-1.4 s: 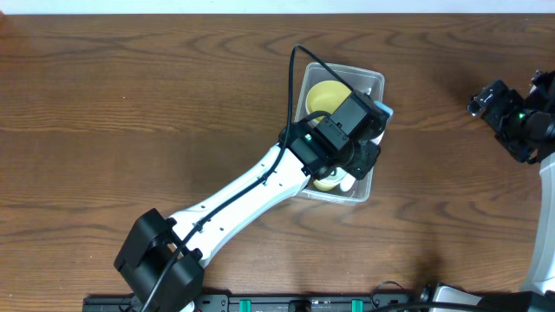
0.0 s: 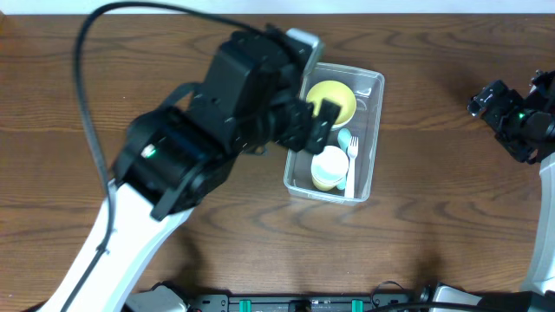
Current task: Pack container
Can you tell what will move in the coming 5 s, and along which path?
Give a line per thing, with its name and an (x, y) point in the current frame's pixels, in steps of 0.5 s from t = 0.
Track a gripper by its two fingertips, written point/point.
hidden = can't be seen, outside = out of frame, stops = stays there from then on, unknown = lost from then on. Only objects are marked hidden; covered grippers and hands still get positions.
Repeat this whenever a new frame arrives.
robot's left gripper: (284, 84)/(337, 109) (182, 95)/(246, 117) (116, 118)/(184, 129) (129, 172)/(185, 175) (155, 202)/(201, 201) (163, 210)/(206, 207) stops
robot's right gripper: (469, 99)/(500, 134) (469, 99)/(500, 134) (469, 99)/(500, 134) (469, 99)/(500, 134) (469, 99)/(500, 134) (469, 99)/(500, 134) (469, 99)/(500, 134) (469, 99)/(500, 134) (464, 96)/(498, 129) (436, 145)/(489, 153) (398, 200)/(444, 194)

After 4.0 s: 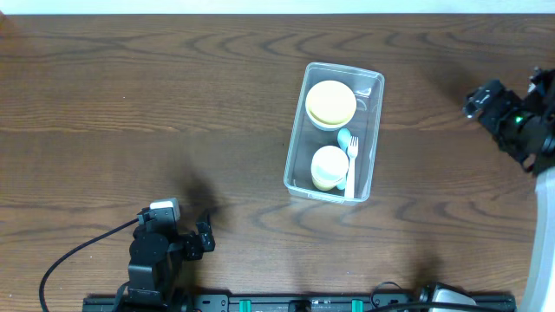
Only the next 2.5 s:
robot's right gripper: (464, 96)/(498, 129) (436, 145)/(489, 153) (398, 200)/(444, 194) (388, 207)/(431, 198) stops

